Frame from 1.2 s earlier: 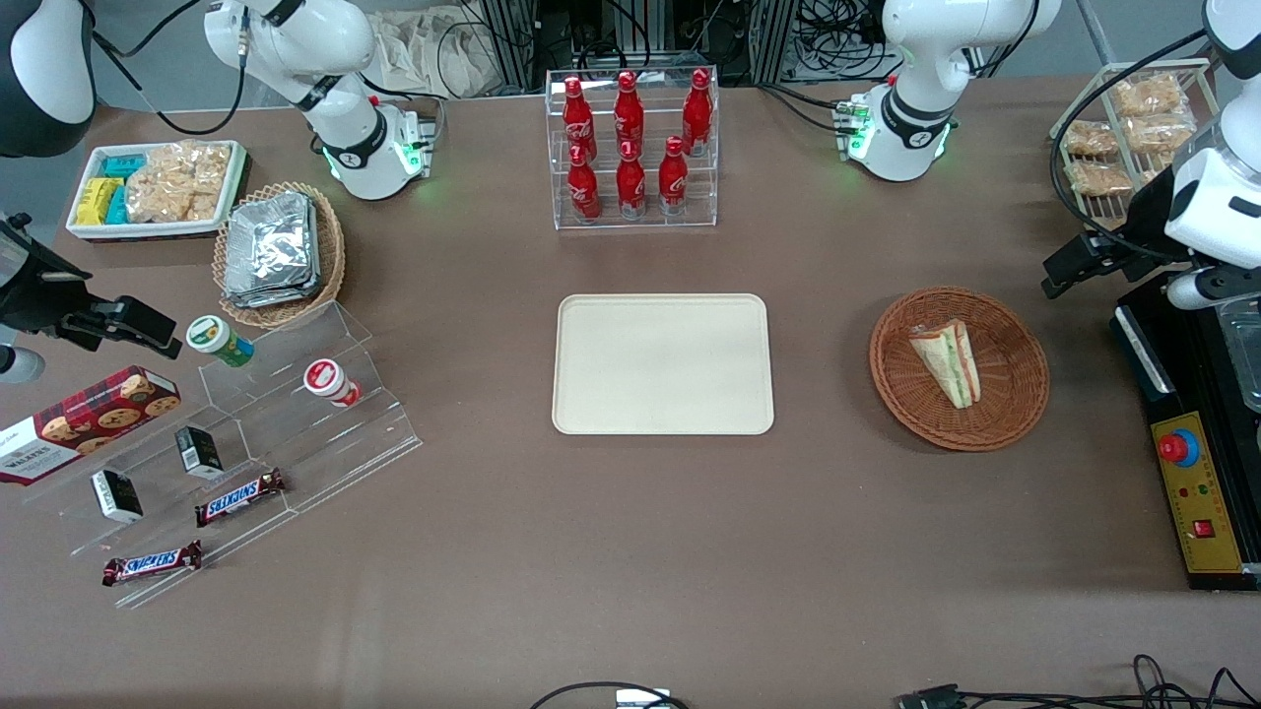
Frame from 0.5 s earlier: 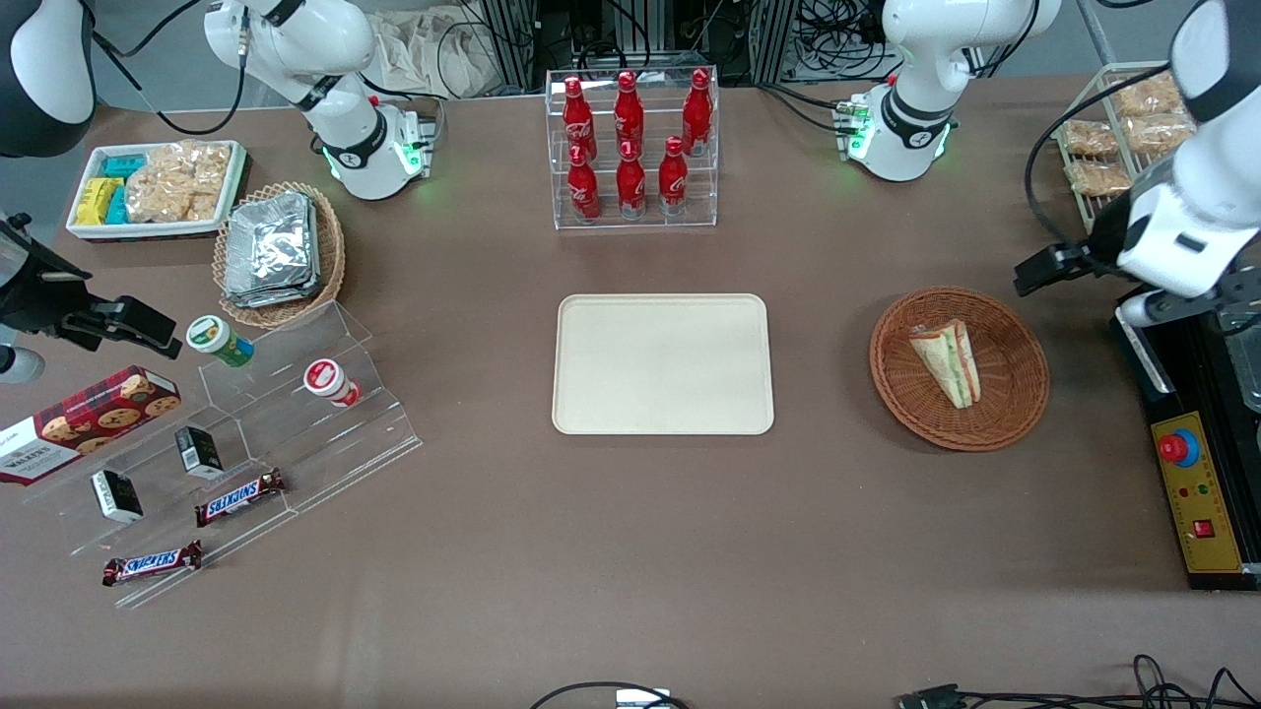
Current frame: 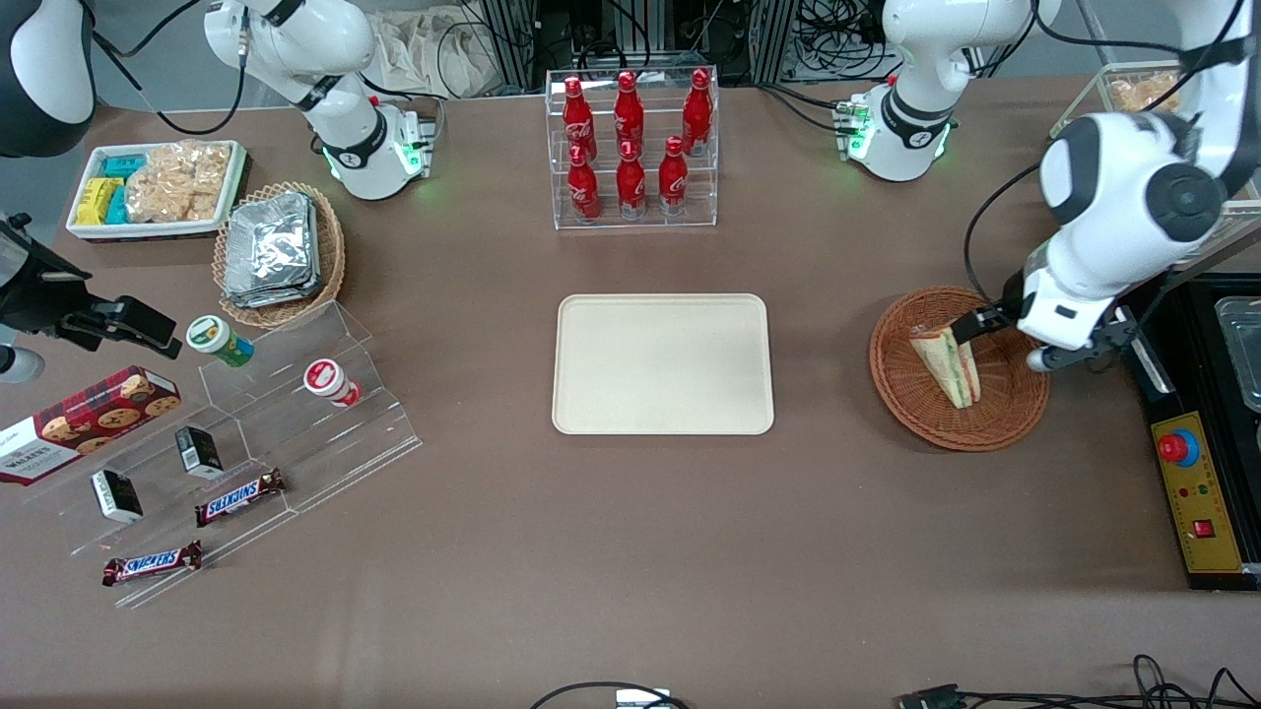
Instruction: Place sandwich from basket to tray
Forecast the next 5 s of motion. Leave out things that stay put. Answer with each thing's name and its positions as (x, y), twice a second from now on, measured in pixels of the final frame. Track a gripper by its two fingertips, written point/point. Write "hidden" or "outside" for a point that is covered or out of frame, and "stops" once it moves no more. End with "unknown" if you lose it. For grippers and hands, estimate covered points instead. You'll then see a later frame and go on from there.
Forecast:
wrapped triangular sandwich: (950, 362) (950, 362) (950, 362) (960, 351) (1037, 298) (1004, 271) (840, 300) (749, 331) (737, 349) (724, 368) (719, 374)
gripper: (959, 338)/(1012, 319) (925, 357)/(972, 339) (922, 361)/(959, 348) (937, 353)/(953, 347) (1035, 287)/(1048, 283) (1042, 245)/(1058, 242) (779, 275)/(793, 274) (723, 324)/(735, 323) (711, 357)/(722, 357) (710, 360)/(726, 361) (723, 342)/(780, 333)

